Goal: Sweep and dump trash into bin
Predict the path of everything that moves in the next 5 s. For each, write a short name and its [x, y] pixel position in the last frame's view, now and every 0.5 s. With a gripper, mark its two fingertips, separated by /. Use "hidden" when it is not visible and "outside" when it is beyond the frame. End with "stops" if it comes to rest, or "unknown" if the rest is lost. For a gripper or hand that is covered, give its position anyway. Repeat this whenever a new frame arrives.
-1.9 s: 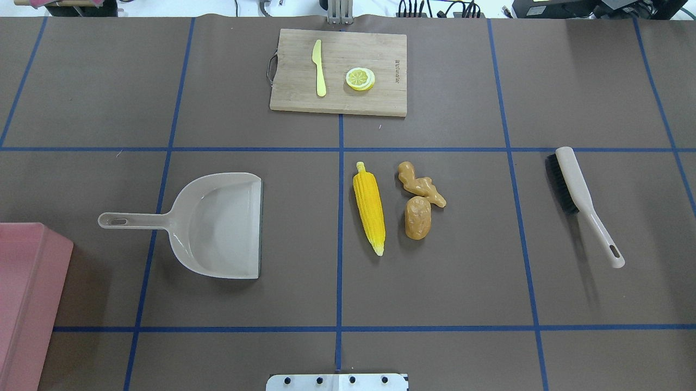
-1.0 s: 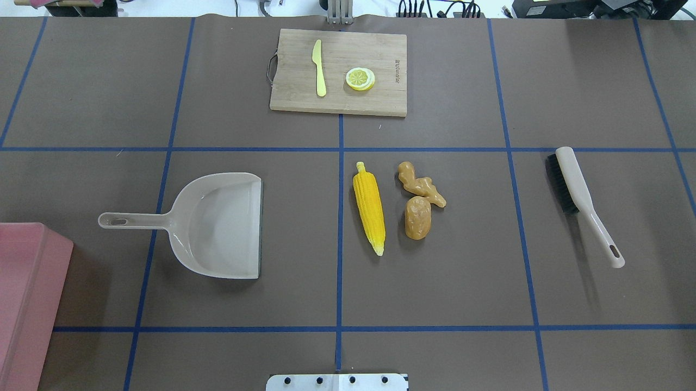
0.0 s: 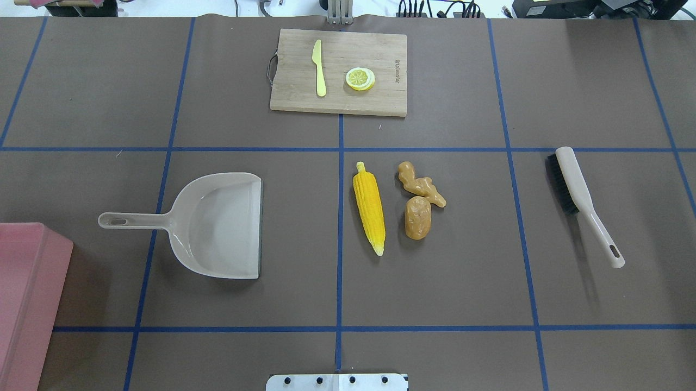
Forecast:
robot's left gripper: outside outside outside outside outside outside outside [53, 107]/[58, 154] [101, 154]/[97, 198] [109, 171]/[103, 214] [124, 176]/[122, 218]
robot's right gripper: outside outside outside outside outside outside [624, 197]/[667, 196] [584, 230]/[628, 231] [588, 248]/[633, 248] [589, 257]/[627, 256] [597, 258]/[611, 258]

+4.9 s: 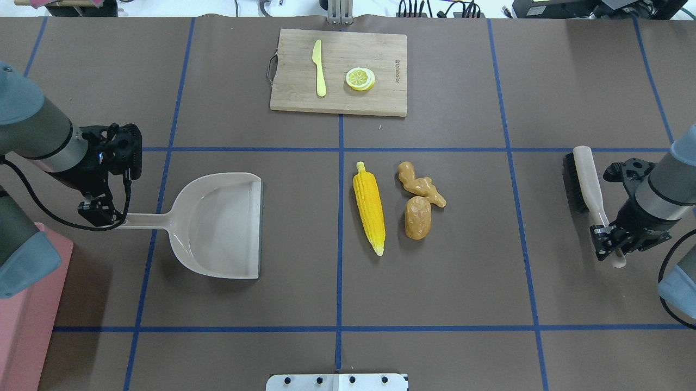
beige dustpan: [202, 225] [202, 225] [202, 225] [202, 225] [202, 225] [202, 225] [196, 222] [234, 212] [273, 202] [301, 206] [307, 208]
beige brush with black bristles: [592, 199] [591, 191] [593, 173] [591, 169] [570, 174] [573, 161] [574, 149] [570, 151] [565, 153] [533, 176] [498, 196]
robot's left gripper: [122, 176]/[119, 218] [135, 181]/[134, 221] [144, 189]/[142, 229] [146, 194]/[143, 235] [145, 201]/[141, 241] [145, 210]/[142, 237] [137, 226]/[137, 226] [175, 205]/[175, 206] [215, 199]/[215, 199] [245, 209]/[245, 209] [250, 210]/[250, 210]
robot's right gripper: [598, 258]/[611, 258] [598, 247]/[611, 247] [602, 224]/[615, 224] [595, 225]/[608, 224] [585, 228]/[597, 227] [591, 215]/[603, 214] [589, 205]/[601, 205] [582, 179]/[593, 179] [584, 200]/[594, 201] [553, 230]/[563, 231] [507, 251]/[517, 252]

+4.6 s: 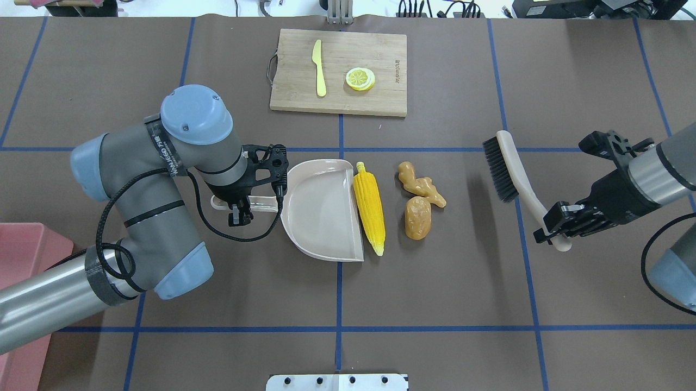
beige brush with black bristles: [521, 185] [489, 199] [463, 207] [429, 216] [396, 224] [372, 223] [361, 216] [402, 199] [424, 196] [408, 206] [375, 214]
yellow corn cob: [370, 209] [370, 209] [368, 208] [353, 206] [338, 203] [321, 195] [320, 195] [322, 195] [320, 195] stops
tan ginger root: [421, 186] [421, 186] [419, 186] [393, 187] [367, 189] [362, 187] [362, 189] [361, 193] [363, 191] [357, 195] [337, 203]
brown potato: [418, 218] [418, 218] [416, 219] [391, 226] [367, 233] [333, 240] [329, 240] stops
robot's right gripper: [536, 238]/[546, 239] [498, 253]/[508, 254] [477, 260]/[487, 261] [451, 270]/[461, 270] [402, 282]/[413, 282] [365, 282]/[377, 282] [373, 272]/[384, 272] [420, 245]/[431, 247] [436, 245]/[447, 247] [408, 264]/[419, 265] [372, 270]/[383, 271]

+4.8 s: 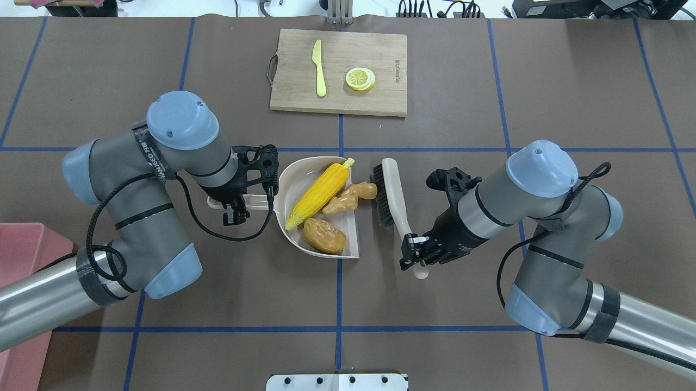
beige dustpan: [303, 206] [302, 206] [301, 202] [299, 194] [297, 188] [298, 172] [252, 128] [178, 90] [73, 64] [28, 78] [14, 98]
beige brush with black bristles: [396, 211] [355, 216] [355, 213] [383, 185] [412, 157] [480, 124] [537, 144] [581, 164] [605, 182] [602, 190] [598, 192]
yellow corn cob: [319, 193] [315, 189] [314, 186] [311, 179] [307, 173] [304, 155] [257, 109] [181, 67] [71, 37] [7, 67] hidden
tan ginger root: [349, 199] [325, 207] [320, 205] [317, 198] [315, 191] [314, 174] [272, 128] [203, 86] [102, 53] [37, 61] [11, 81]
brown potato: [324, 236] [324, 238] [326, 233] [326, 225] [325, 217] [328, 199] [289, 151] [227, 104] [135, 63] [72, 65] [40, 78]
robot's left gripper: [246, 209]/[246, 210] [246, 209]/[246, 210] [248, 208]/[248, 208] [248, 206]/[248, 207] [247, 201]/[248, 202] [246, 187]/[246, 187] [188, 149]/[188, 150] [107, 124]/[108, 125] [38, 130]/[39, 130] outside outside
robot's right gripper: [387, 270]/[398, 270] [355, 275]/[367, 276] [353, 274]/[365, 275] [366, 259]/[379, 260] [429, 203]/[443, 205] [528, 182]/[541, 182] [573, 204]/[586, 203] [604, 225]/[617, 225] [617, 236]/[630, 236] [611, 243]/[624, 243] [607, 247]/[620, 247]

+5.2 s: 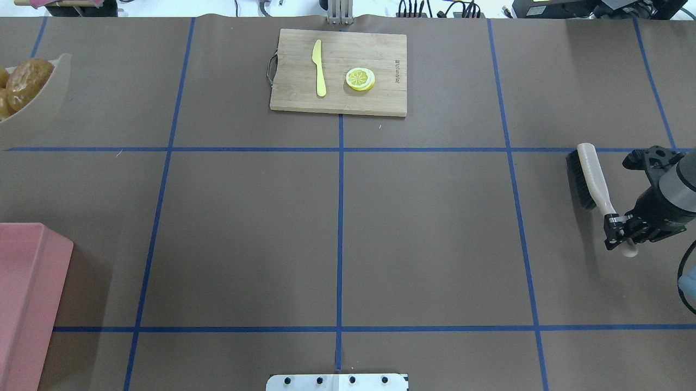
beige dustpan: [9, 106] [3, 123] [2, 128] hidden hidden hidden hidden hidden [2, 169] stops
brown potato: [28, 84] [5, 105] [1, 110] hidden hidden hidden hidden hidden [2, 158] [5, 163] [2, 165]
robot's right gripper: [606, 247]/[619, 247] [606, 248]/[618, 248] [604, 248]/[620, 248] [595, 245]/[633, 245] [610, 213]/[654, 217] outside outside outside outside outside outside

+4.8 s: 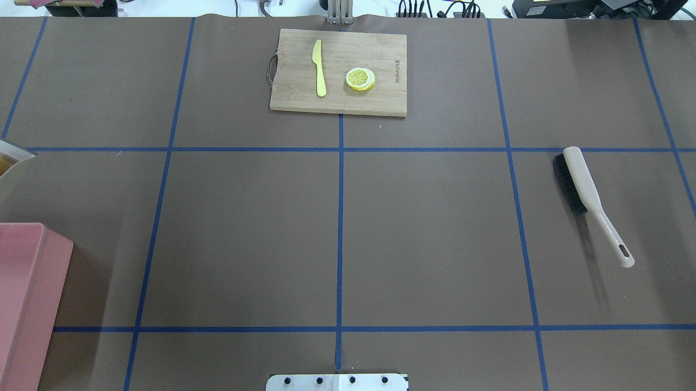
brown potato: [2, 165] hidden hidden hidden hidden hidden hidden hidden hidden [1, 338] hidden

